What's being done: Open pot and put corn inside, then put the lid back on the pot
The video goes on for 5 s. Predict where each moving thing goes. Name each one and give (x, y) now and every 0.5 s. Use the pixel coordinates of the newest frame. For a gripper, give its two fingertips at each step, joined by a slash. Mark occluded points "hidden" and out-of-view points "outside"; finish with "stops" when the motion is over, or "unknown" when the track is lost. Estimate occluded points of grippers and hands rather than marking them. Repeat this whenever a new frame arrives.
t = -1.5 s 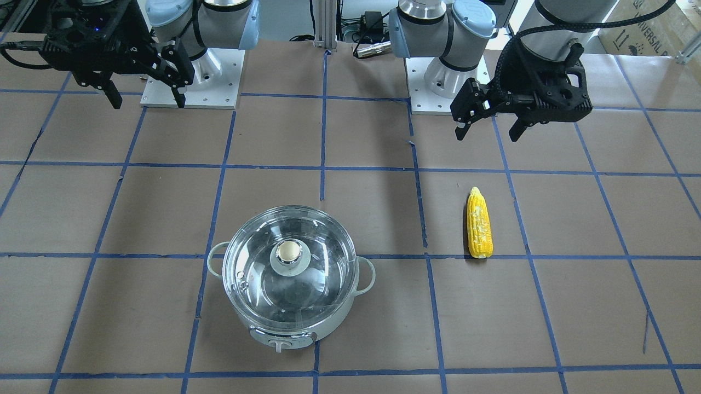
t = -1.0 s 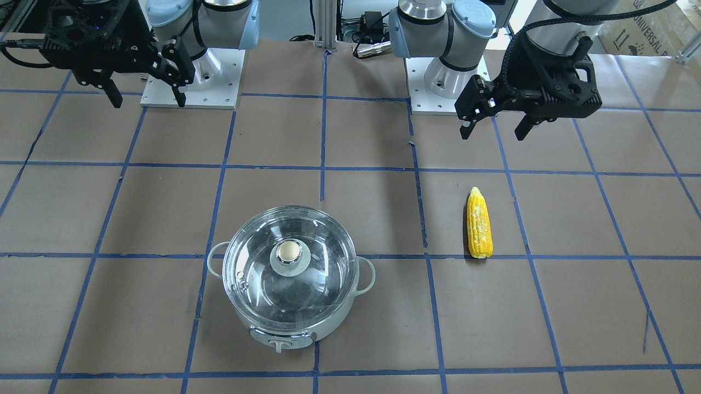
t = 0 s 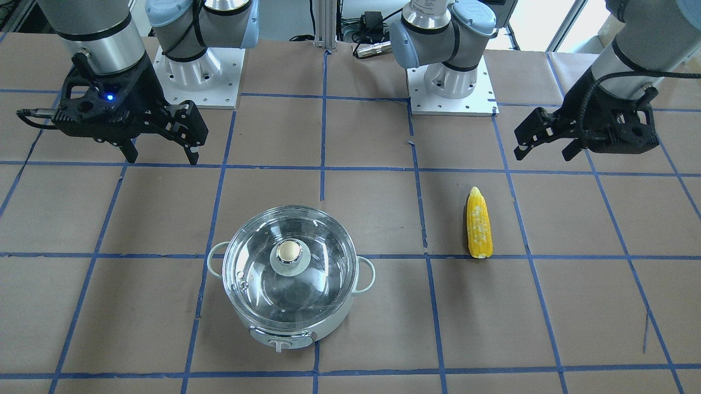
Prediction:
yellow corn cob: (479, 223) (479, 223) (479, 223) (479, 223) (479, 223) (479, 223) (495, 201) (515, 174) (524, 150) (524, 129) (523, 111)
robot's left gripper: (562, 157)/(518, 157) (551, 190)/(511, 190) (514, 215)/(476, 215) (499, 229)/(463, 229) (494, 234)/(458, 233) (489, 239)/(468, 238) (497, 232)/(487, 232) (523, 202)/(513, 201) (528, 157)/(518, 156) (529, 131)/(517, 130) (528, 129)/(517, 128)
robot's right gripper: (195, 164)/(139, 161) (241, 187)/(187, 183) (266, 215)/(214, 213) (271, 216)/(217, 225) (267, 210)/(214, 220) (258, 215)/(203, 222) (272, 227)/(219, 224) (278, 240)/(227, 233) (304, 250)/(254, 246) (307, 250)/(260, 247) (313, 254)/(272, 252)

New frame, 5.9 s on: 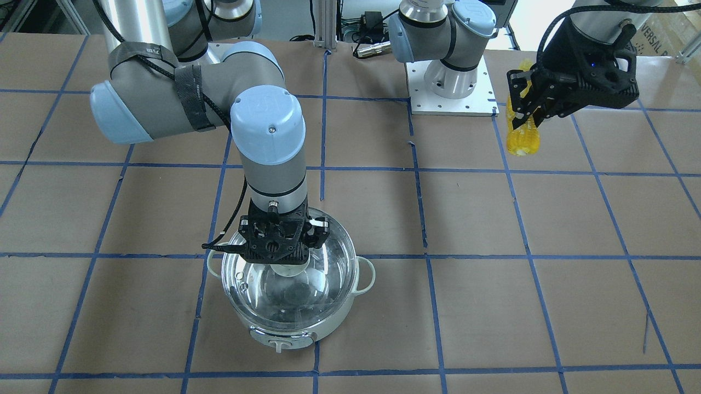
yellow corn cob: (522, 111) (497, 116) (472, 121) (425, 151) (361, 203) (300, 252) (295, 273) (294, 280) stops
glass pot lid with knob: (289, 266) (235, 251) (182, 237) (153, 211) (146, 175) (140, 141) (135, 145) (138, 147) (142, 148) (157, 158) (209, 202)
robot's left gripper: (527, 129)/(516, 128) (525, 126)/(514, 126) (494, 128)/(483, 129) (417, 179)/(406, 183) (346, 231)/(336, 236) (319, 265)/(308, 270) (316, 262)/(285, 278) (334, 254)/(282, 271) (418, 243)/(359, 238) (480, 158)/(425, 153) (521, 123)/(468, 119)
robot's right gripper: (302, 257)/(276, 256) (293, 241)/(264, 240) (237, 223)/(204, 223) (133, 190)/(96, 190) (142, 147)/(108, 147) (153, 123)/(120, 123) (152, 120)/(119, 120) (150, 130)/(116, 129) (156, 128)/(124, 128) (168, 136)/(136, 135) (240, 180)/(211, 179)

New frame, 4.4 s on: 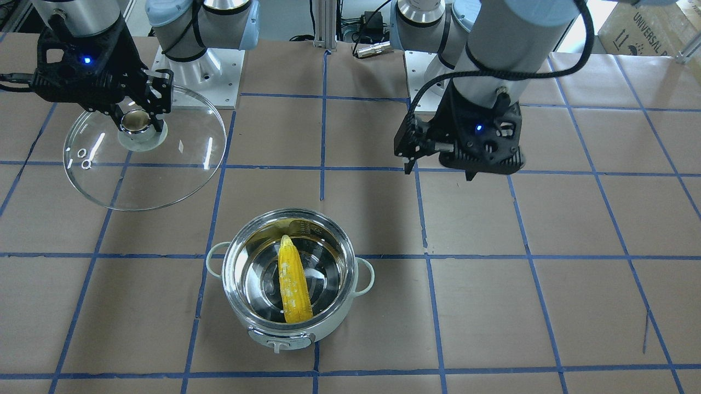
glass pot lid with knob: (145, 148) (197, 192) (245, 233) (259, 242) (273, 252) (283, 259) (287, 261) stops
robot's left gripper: (466, 178)/(411, 172) (519, 123)/(466, 120) (517, 124)/(466, 120) stops
robot's right gripper: (160, 131)/(128, 130) (228, 170)/(198, 169) (260, 217)/(231, 216) (277, 239)/(249, 238) (289, 242)/(263, 241) (298, 244)/(272, 242) (303, 245)/(277, 244) (304, 251)/(277, 250) (302, 254)/(275, 253) (304, 254)/(276, 253) (310, 254)/(268, 252)

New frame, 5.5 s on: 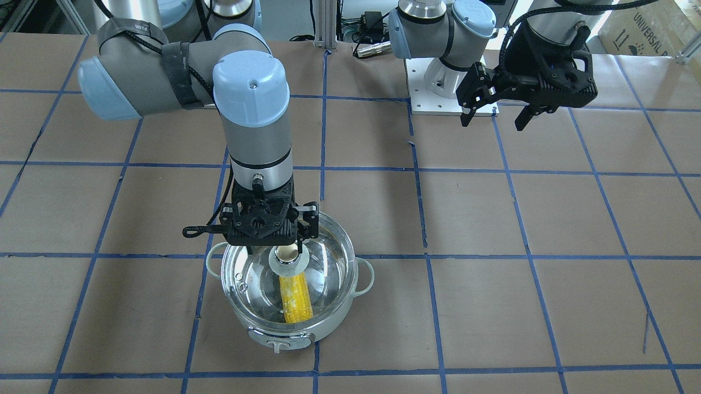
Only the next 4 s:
robot's right gripper: (299, 252)/(254, 252) (253, 225)/(198, 227) (212, 184)/(156, 182) (186, 144)/(131, 138) (182, 124)/(125, 120) (181, 127)/(124, 123) (190, 128)/(135, 126) stops

